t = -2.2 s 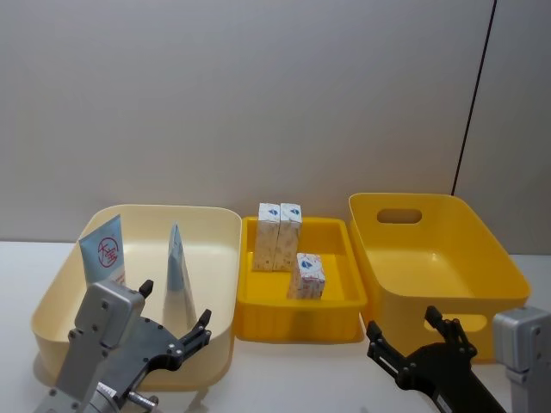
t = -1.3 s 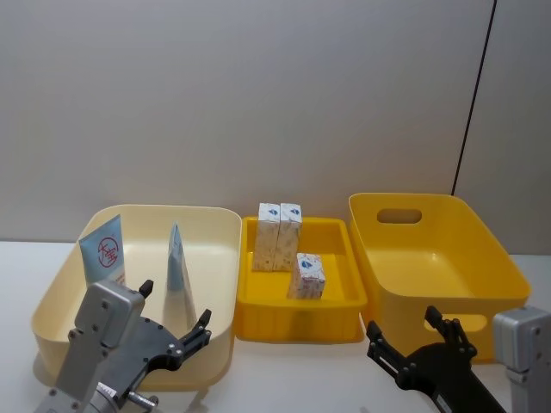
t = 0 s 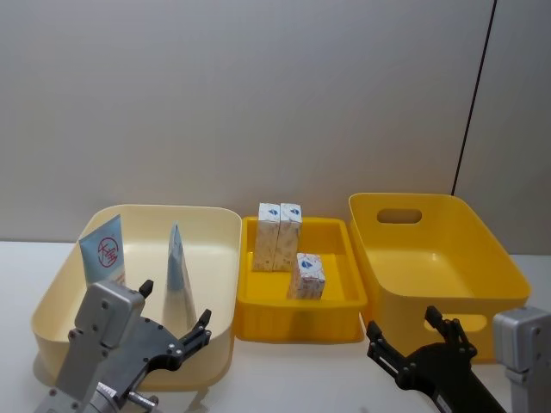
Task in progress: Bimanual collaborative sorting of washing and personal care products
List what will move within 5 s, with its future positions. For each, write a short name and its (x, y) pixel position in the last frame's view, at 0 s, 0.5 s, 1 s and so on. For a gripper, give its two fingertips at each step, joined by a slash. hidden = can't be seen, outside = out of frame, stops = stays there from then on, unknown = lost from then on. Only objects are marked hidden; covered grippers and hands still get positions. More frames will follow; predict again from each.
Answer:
pink-patterned tissue pack: (307, 277) (307, 277) (307, 277) (307, 277) (307, 277) (307, 277) (307, 277) (307, 277) (304, 277) (301, 274) (302, 258)
robot's right gripper: (371, 325)/(428, 308) (366, 323)/(423, 305) (340, 303)/(395, 290) (308, 261)/(362, 254) (287, 239)/(341, 233) (285, 259)/(338, 254) (283, 267)/(335, 264) (277, 276)/(328, 274) (282, 277)/(319, 276) (290, 277)/(311, 277) (289, 256)/(310, 255)

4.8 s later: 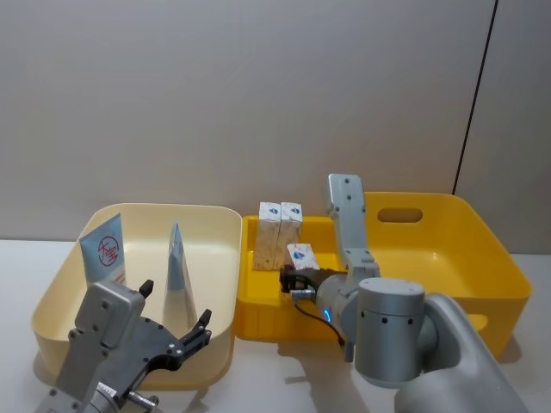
pink-patterned tissue pack: (300, 270) (304, 241) (355, 193) (419, 174) (436, 197) (443, 261) (449, 312) stops
robot's left gripper: (150, 282)/(205, 311) (150, 282)/(205, 311) (150, 282)/(205, 311) (150, 282)/(205, 311) (150, 282)/(205, 311) (150, 282)/(205, 311) (150, 280)/(206, 309) (159, 260)/(212, 292) (150, 250)/(204, 278) (149, 247)/(202, 273) (149, 246)/(199, 271)
robot's right gripper: (289, 269)/(311, 268) (294, 228)/(316, 227) (342, 176)/(365, 177) (419, 158)/(443, 161) (427, 174)/(450, 176) (413, 179)/(456, 184) (407, 181)/(461, 187) stops

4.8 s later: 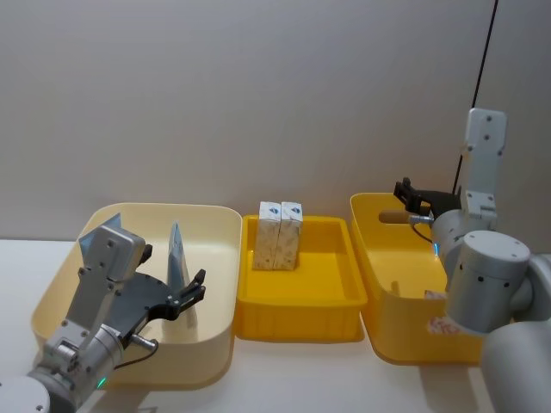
blue and white cleanser tube: (179, 283) (175, 281) (171, 279) (170, 278) (171, 274) (180, 214) (189, 158) (198, 111) (199, 113) stops
robot's left gripper: (149, 246)/(200, 271) (152, 247)/(195, 268) (163, 253)/(182, 262) (166, 255)/(178, 261) (169, 246)/(181, 252) (177, 194)/(190, 201) (188, 115)/(202, 122) (190, 76)/(205, 83) (188, 75)/(203, 81) (191, 79)/(205, 85) (191, 80)/(206, 86)
robot's right gripper: (407, 182)/(461, 188) (407, 182)/(461, 188) (407, 182)/(461, 188) (407, 182)/(461, 188) (407, 182)/(461, 188) (407, 182)/(461, 188) (407, 182)/(461, 188) (386, 178)/(440, 177) (351, 178)/(404, 167) (324, 186)/(374, 169) (285, 199)/(330, 171)

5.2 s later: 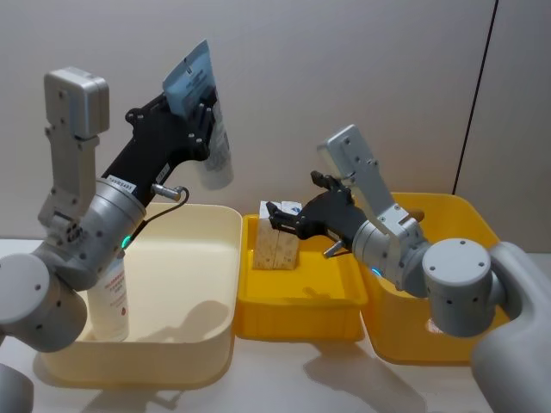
blue and white cleanser tube: (202, 117) (207, 118) (215, 115) (224, 123) (230, 137) (236, 143) (236, 146) (236, 146) (237, 146) (236, 145) (275, 137)
robot's left gripper: (192, 82)/(207, 87) (197, 82)/(212, 87) (206, 79)/(221, 85) (216, 86)/(231, 91) (223, 101)/(238, 106) (233, 109)/(247, 115) (236, 113)/(250, 118) (237, 113)/(250, 119) (237, 114)/(251, 120) (228, 109)/(263, 124) (217, 105)/(274, 128)
robot's right gripper: (271, 206)/(313, 174) (259, 213)/(300, 181) (235, 223)/(273, 187) (223, 214)/(262, 179) (213, 212)/(252, 176) (202, 210)/(241, 173) (205, 200)/(231, 176) (204, 199)/(230, 175) (203, 199)/(230, 174) (203, 198)/(230, 174) (234, 185)/(262, 163)

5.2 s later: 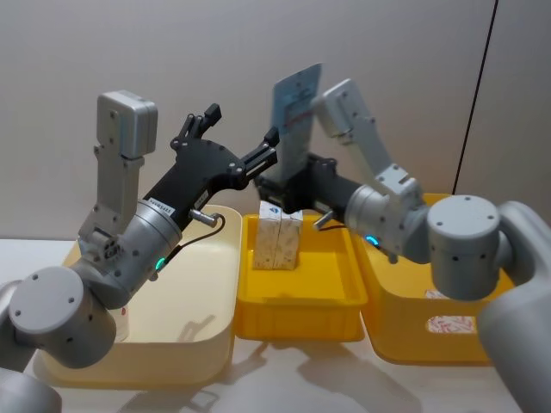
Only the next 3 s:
blue and white cleanser tube: (291, 133) (359, 120) (420, 126) (460, 138) (458, 161) (433, 211) (416, 262)
robot's right gripper: (257, 177)/(285, 156) (321, 160)/(352, 144) (392, 156)/(425, 144) (434, 176)/(468, 166) (434, 201)/(465, 191) (413, 226)/(449, 213) (404, 238)/(444, 225)

